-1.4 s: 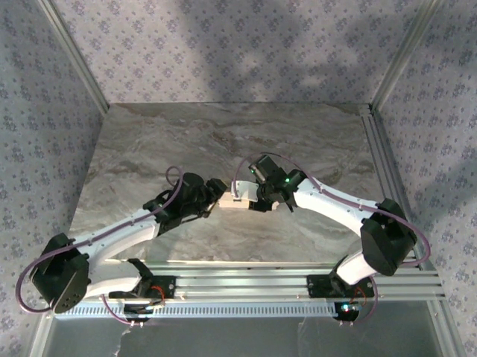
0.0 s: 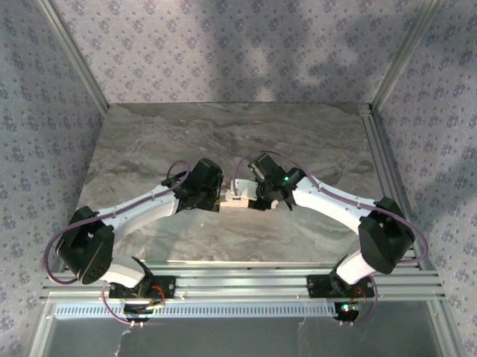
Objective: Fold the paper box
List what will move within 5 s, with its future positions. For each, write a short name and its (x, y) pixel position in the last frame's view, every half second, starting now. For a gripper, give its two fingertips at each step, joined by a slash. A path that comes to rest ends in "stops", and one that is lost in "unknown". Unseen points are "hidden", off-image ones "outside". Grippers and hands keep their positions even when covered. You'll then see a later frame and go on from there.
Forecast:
white paper box: (249, 199) (249, 199) (249, 198) (250, 198) (244, 196) (240, 191) (237, 186) (236, 185) (235, 182) stops
robot's left gripper: (219, 202)/(221, 184) (220, 203)/(222, 188) (221, 200)/(222, 193) (220, 200)/(221, 192) (214, 201)/(214, 193) (211, 195)/(211, 187) (208, 192)/(208, 185) (206, 191)/(206, 184) stops
robot's right gripper: (249, 203)/(250, 194) (249, 202)/(250, 194) (249, 203)/(250, 194) (249, 201)/(249, 194) (242, 206)/(244, 191) (245, 177)/(251, 171) (228, 165)/(233, 166) (226, 169)/(228, 169) (233, 166)/(243, 166) (273, 176)/(282, 175) (263, 171)/(271, 168)

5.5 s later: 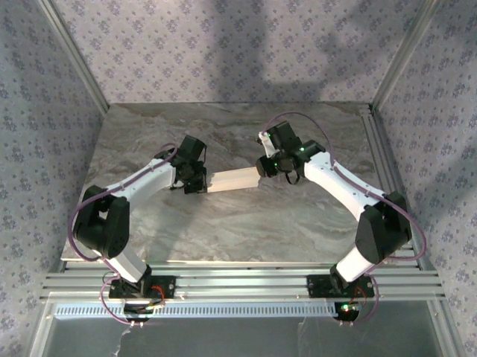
robot's right gripper: (260, 169)/(268, 166) (258, 172)/(267, 168) (258, 169)/(262, 167) (260, 168)/(260, 168) (259, 168)/(259, 168) (258, 167)/(258, 167) (258, 167)/(258, 167) (258, 169)/(258, 169) (257, 169)/(257, 169) (253, 173)/(262, 170) (263, 162)/(273, 162)

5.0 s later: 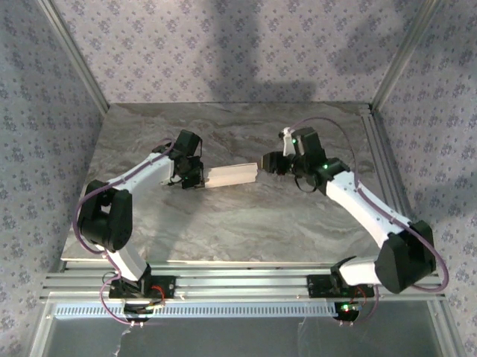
robot's left gripper: (202, 184)/(201, 177) (202, 184)/(201, 177) (202, 184)/(201, 177) (202, 183)/(202, 176) (202, 183)/(202, 176) (201, 182)/(201, 175) (198, 178)/(199, 171) stops
robot's right gripper: (263, 162)/(273, 161) (254, 158)/(262, 161) (252, 162)/(258, 164) (255, 164)/(256, 165) (255, 165)/(256, 165) (253, 166)/(255, 166) (251, 165)/(256, 164) (236, 147)/(243, 146) (220, 158)/(225, 157) stops

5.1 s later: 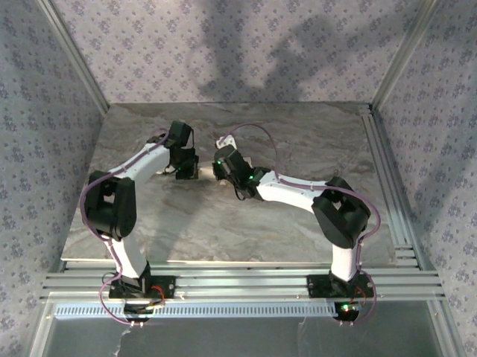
white paper box: (225, 169) (223, 166) (222, 161) (219, 157) (217, 158) (217, 160) (217, 162) (220, 165) stops
robot's left gripper: (197, 175)/(197, 170) (196, 178)/(197, 168) (195, 179)/(195, 169) (195, 176)/(196, 168) (193, 177)/(193, 165) (178, 186)/(181, 168) (180, 153)/(188, 144) (188, 160)/(196, 155) (190, 165)/(199, 159) (193, 170)/(201, 164) (194, 174)/(200, 168)
robot's right gripper: (220, 160)/(223, 159) (221, 158)/(223, 157) (220, 152)/(221, 152) (218, 148)/(218, 148) (215, 145)/(215, 145) (236, 168)/(238, 168) (252, 159)/(254, 160) (236, 175)/(237, 176) stops

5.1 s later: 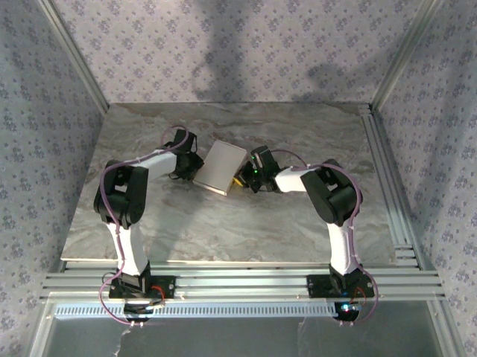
white paper box: (220, 167) (225, 172) (225, 174) (226, 177) (223, 173) (220, 170) (224, 170) (227, 170) (227, 171) (230, 170) (228, 165)
robot's right gripper: (234, 179)/(235, 179) (241, 183)/(241, 183) (237, 193)/(237, 193) (233, 196)/(233, 196) (230, 189)/(230, 189) (229, 186)/(229, 186) (235, 189)/(235, 189) (241, 182)/(241, 182) (242, 186)/(242, 186) (238, 198)/(238, 198) (230, 193)/(230, 193)

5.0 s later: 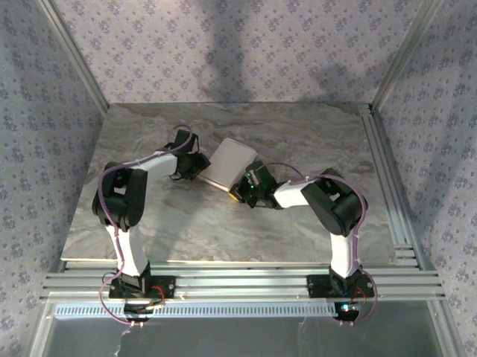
white paper box: (228, 165) (223, 165) (222, 165) (222, 165) (222, 164) (223, 163) (223, 163) (222, 162) (222, 161) stops
robot's left gripper: (199, 173)/(207, 167) (190, 175)/(199, 167) (189, 165)/(198, 158) (192, 170)/(201, 163) (194, 169)/(202, 162) stops
robot's right gripper: (230, 193)/(230, 193) (232, 194)/(236, 199) (236, 170)/(241, 176) (227, 178)/(233, 183) (226, 180)/(230, 184) (226, 179)/(231, 184) (229, 180)/(229, 180) (229, 180)/(229, 180) (229, 177)/(229, 177) stops

